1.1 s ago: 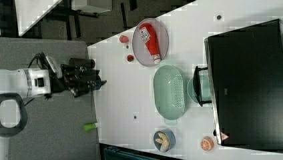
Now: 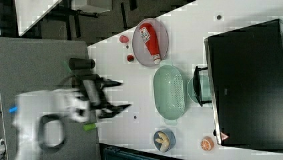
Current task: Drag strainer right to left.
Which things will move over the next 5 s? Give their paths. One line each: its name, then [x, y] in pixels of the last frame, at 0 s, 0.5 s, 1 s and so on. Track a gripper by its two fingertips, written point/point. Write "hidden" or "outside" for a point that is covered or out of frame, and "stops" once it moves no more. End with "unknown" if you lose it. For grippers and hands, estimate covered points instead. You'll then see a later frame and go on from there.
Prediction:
green oval strainer: [170, 92] [170, 92] [169, 92] [163, 92] [156, 91] [149, 91] [138, 95] [130, 96] [124, 96] [119, 95] [117, 96]
black robot gripper: [123, 83]/[132, 104] [146, 86]/[152, 105] [167, 88]/[169, 106] [160, 88]/[163, 105] [154, 87]/[156, 104] [147, 88]/[149, 103] [138, 92]/[140, 106] [130, 93]/[132, 107] [125, 92]/[126, 107] [119, 91]/[121, 106] [113, 91]/[115, 105]

